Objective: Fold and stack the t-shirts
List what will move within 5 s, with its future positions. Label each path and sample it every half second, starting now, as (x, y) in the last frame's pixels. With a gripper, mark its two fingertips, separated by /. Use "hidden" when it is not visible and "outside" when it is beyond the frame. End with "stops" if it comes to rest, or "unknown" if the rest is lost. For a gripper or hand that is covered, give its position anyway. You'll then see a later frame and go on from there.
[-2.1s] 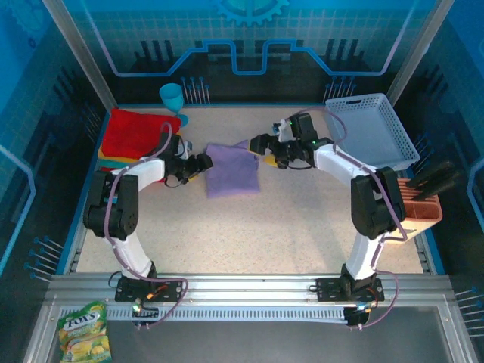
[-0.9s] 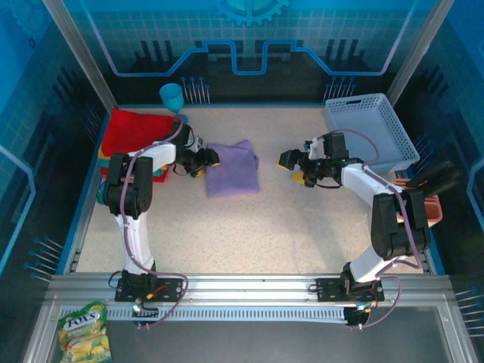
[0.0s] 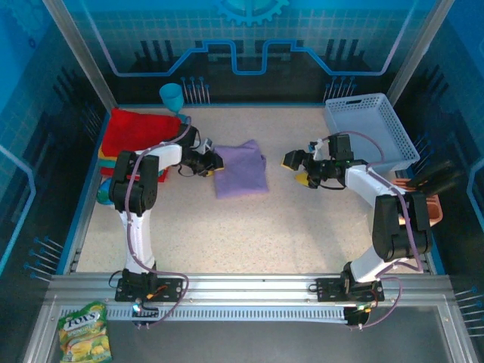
folded purple cloth: (240, 169) (234, 168) (215, 161) (194, 139) (175, 121) (163, 123) (151, 125) (148, 125) (145, 124) stops
robot's left gripper: (218, 171)/(223, 168) (216, 168)/(217, 167) (204, 152)/(205, 152) (185, 130)/(186, 129) (165, 112)/(167, 112) (152, 110)/(153, 110) (140, 115)/(141, 115) (132, 113)/(134, 113) (124, 112)/(126, 112) (125, 114)/(127, 114) (100, 113)/(124, 115)
robot's right gripper: (282, 164)/(295, 177) (285, 166)/(297, 180) (284, 170)/(296, 183) (285, 173)/(297, 187) (286, 177)/(299, 190) (286, 179)/(302, 191) (276, 181)/(294, 191) (269, 187)/(288, 197) (267, 187)/(286, 196) (264, 187)/(285, 195) (263, 189)/(284, 196)

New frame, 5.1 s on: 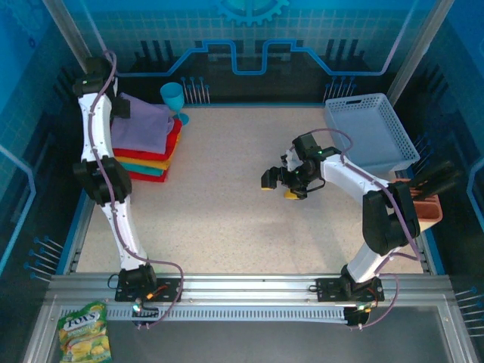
robot's left gripper: (96, 113)/(121, 114) (84, 107)/(116, 100) (109, 98)/(134, 88) (135, 97)/(147, 81) (122, 105)/(129, 87) (123, 109)/(130, 92) (112, 98)/(122, 81) (133, 160)/(153, 149) (150, 177)/(174, 173) (157, 169)/(182, 168) (158, 168)/(183, 168)
robot's right gripper: (263, 189)/(284, 196) (265, 181)/(287, 186) (274, 173)/(296, 177) (283, 182)/(304, 186) (283, 182)/(304, 186) (284, 184)/(305, 189) (294, 176)/(316, 180) (308, 170)/(333, 170) (316, 176)/(342, 173) (315, 173)/(340, 170) (314, 171)/(340, 169)

